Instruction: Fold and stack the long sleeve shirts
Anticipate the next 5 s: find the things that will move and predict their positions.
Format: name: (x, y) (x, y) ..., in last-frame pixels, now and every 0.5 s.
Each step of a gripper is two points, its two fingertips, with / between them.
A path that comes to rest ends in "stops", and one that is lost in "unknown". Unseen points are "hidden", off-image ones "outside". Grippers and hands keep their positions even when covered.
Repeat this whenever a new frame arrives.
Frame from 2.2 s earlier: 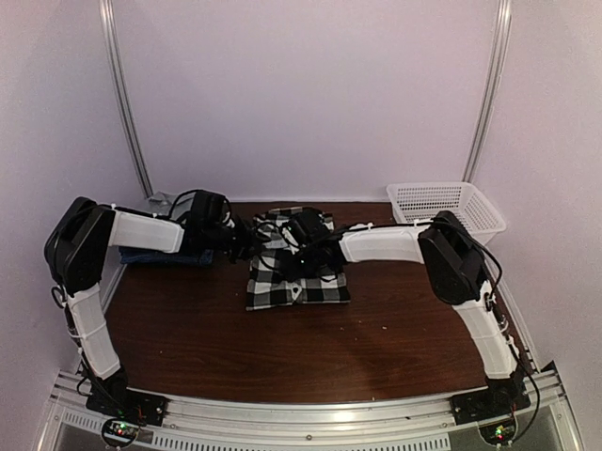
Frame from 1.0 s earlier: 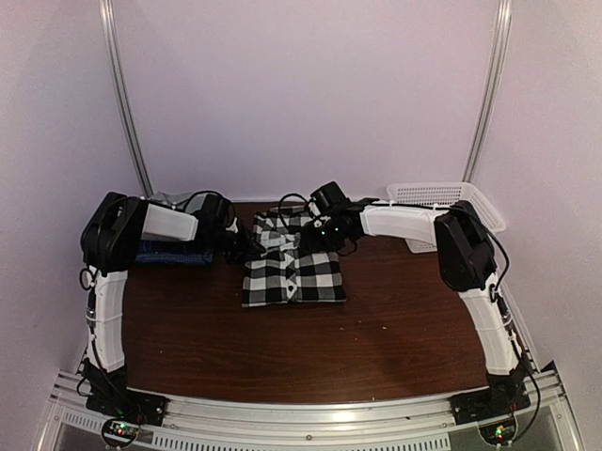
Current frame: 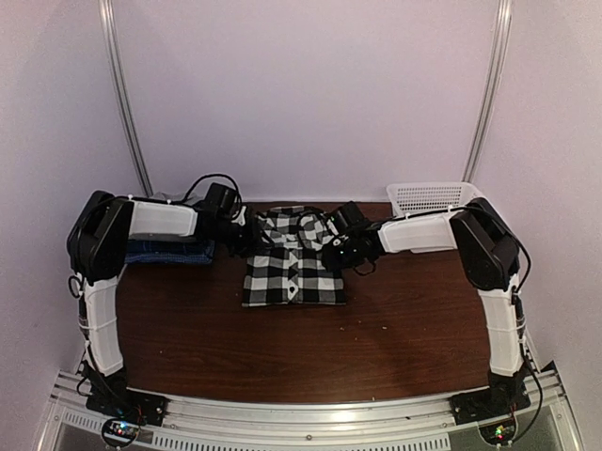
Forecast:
black and white checked shirt: (293, 258) (293, 258) (293, 258) (293, 258) (293, 258) (293, 258) (293, 258) (294, 260) (298, 272) (301, 282) (302, 274)
left gripper: (263, 252)/(271, 244) (259, 252)/(266, 243) (255, 250)/(261, 241) (239, 284)/(248, 275) (238, 311)/(246, 302) (242, 311)/(248, 302) (244, 308)/(249, 302) (247, 308)/(250, 304) (247, 323)/(250, 319) (248, 315)/(252, 312) (252, 263)/(255, 259)
right gripper: (326, 268)/(321, 259) (330, 262)/(325, 253) (333, 255)/(328, 245) (347, 289)/(339, 278) (352, 307)/(343, 297) (349, 311)/(341, 301) (343, 308)/(338, 301) (345, 309)/(341, 304) (353, 323)/(350, 318) (356, 315)/(352, 310) (349, 265)/(346, 260)

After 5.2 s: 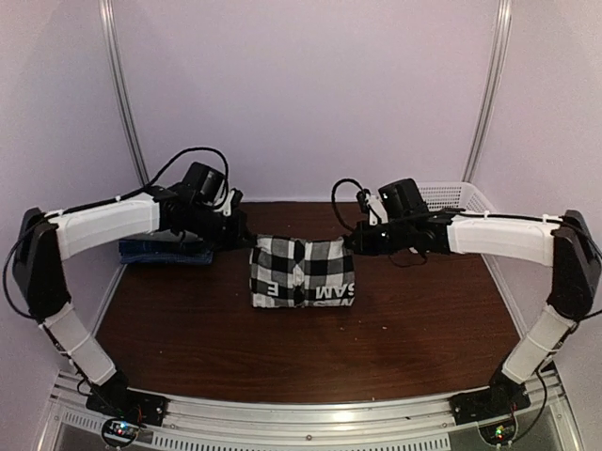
black and white checked shirt: (302, 272) (302, 276) (309, 305) (309, 302) (309, 302) (309, 302) (309, 300) (315, 297) (321, 294) stops
left gripper: (254, 243)/(256, 240) (260, 263)/(263, 260) (259, 282)/(262, 280) (257, 273)/(262, 269) (266, 271)/(275, 265) (283, 279)/(292, 273) (286, 278)/(292, 275) (281, 274)/(286, 271) (268, 266)/(276, 262) (268, 287)/(276, 282) (265, 302)/(274, 296)
right gripper: (347, 246)/(344, 241) (342, 260)/(340, 256) (356, 275)/(353, 272) (358, 269)/(354, 264) (340, 271)/(333, 264) (316, 279)/(309, 273) (316, 282)/(311, 277) (327, 274)/(324, 270) (341, 266)/(336, 262) (355, 286)/(347, 279) (366, 308)/(359, 299)

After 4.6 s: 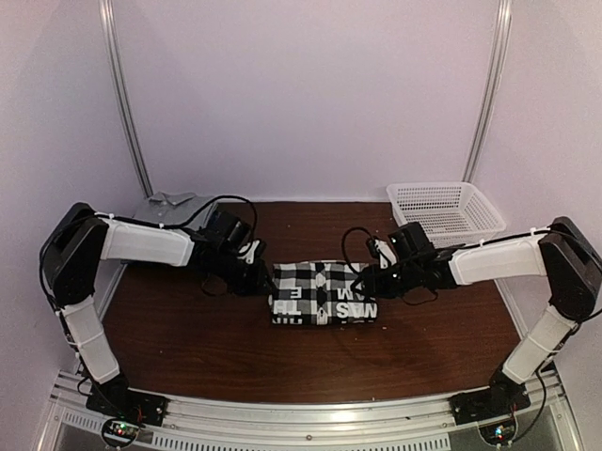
black and white checked shirt: (323, 293) (323, 293) (323, 293) (323, 293) (325, 295) (318, 299) (297, 297) (277, 286) (259, 264) (252, 253) (267, 258)
left gripper: (269, 296)/(277, 290) (263, 304)/(273, 299) (269, 300)/(278, 291) (271, 304)/(279, 295) (278, 309)/(284, 302) (272, 313)/(277, 308) (250, 300)/(254, 295) (240, 271)/(243, 266) (252, 244)/(255, 239) (263, 234)/(267, 230) (286, 238)/(290, 233)
right gripper: (358, 295)/(351, 287) (369, 314)/(362, 304) (373, 304)/(366, 294) (370, 303)/(365, 293) (367, 299)/(363, 292) (364, 295)/(361, 290) (341, 295)/(338, 290) (311, 300)/(307, 295) (277, 297)/(274, 292) (263, 295)/(259, 288) (297, 285)/(290, 276)

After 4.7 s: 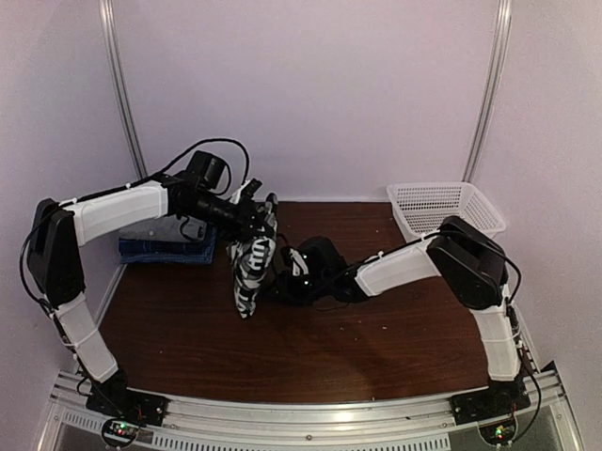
black and white checked shirt: (253, 254) (280, 262) (312, 284) (312, 285) (313, 289) (314, 293) (314, 297) stops
left gripper: (267, 235)/(271, 230) (304, 240)/(309, 236) (329, 260)/(345, 252) (265, 297)/(274, 287) (263, 307)/(271, 298) (263, 316)/(270, 308) (261, 317)/(267, 309) (255, 303)/(263, 296) (252, 291)/(260, 284) (262, 291)/(268, 285) (268, 283)/(272, 280)
right gripper: (266, 298)/(261, 288) (326, 273)/(317, 263) (374, 273)/(364, 263) (358, 293)/(352, 284) (361, 304)/(355, 295) (364, 314)/(359, 307) (364, 315)/(359, 308) (360, 299)/(354, 290) (355, 284)/(349, 275) (348, 282)/(343, 276) (350, 278)/(346, 274)

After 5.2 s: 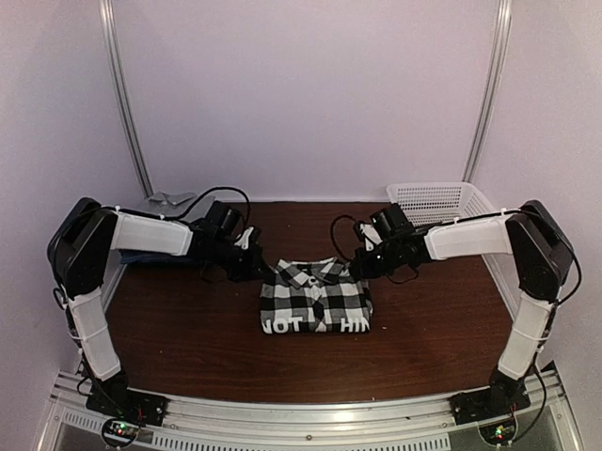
black and white checked shirt: (316, 298) (319, 295) (321, 296) (325, 288) stops
left gripper: (270, 277)/(274, 274) (281, 265)/(285, 262) (287, 272)/(291, 269) (284, 275)/(290, 271) (274, 265)/(283, 261) (268, 254)/(278, 249) (257, 249)/(267, 244) (237, 260)/(248, 254) (203, 287)/(216, 278) (174, 285)/(186, 272) (180, 270)/(189, 257)
right gripper: (354, 275)/(350, 272) (365, 278)/(362, 274) (369, 289)/(365, 285) (366, 279)/(362, 274) (368, 269)/(362, 263) (372, 284)/(366, 277) (376, 296)/(371, 287) (376, 294)/(371, 285) (372, 294)/(367, 285) (373, 288)/(367, 279) (377, 280)/(369, 270)

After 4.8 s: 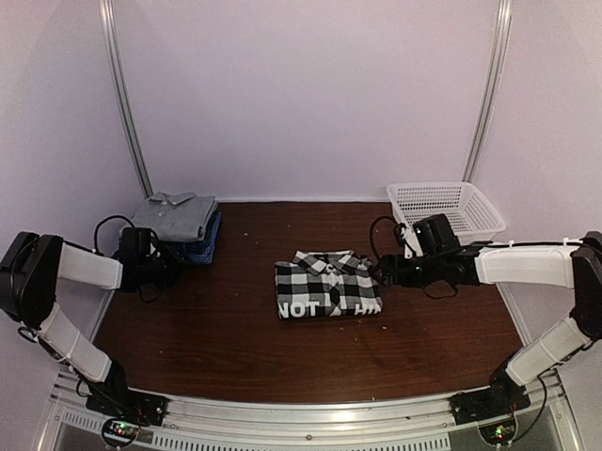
stack of folded grey and blue shirts: (170, 230) (170, 230) (172, 228) (182, 241) (194, 256) (208, 265) (215, 269) stops
left gripper: (177, 272)/(186, 258) (187, 266)/(196, 255) (189, 262)/(195, 255) (200, 277)/(206, 270) (215, 297)/(220, 289) (233, 309)/(238, 302) (242, 316)/(249, 307) (263, 311)/(269, 300) (278, 307)/(284, 295) (287, 302)/(294, 291) (294, 295)/(299, 287)
right gripper: (376, 281)/(369, 271) (379, 279)/(371, 270) (383, 279)/(374, 270) (382, 282)/(373, 272) (380, 286)/(372, 276) (380, 287)/(372, 277) (379, 290)/(371, 279) (375, 288)/(367, 278) (377, 293)/(370, 284) (381, 301)/(375, 291) (387, 304)/(382, 296)

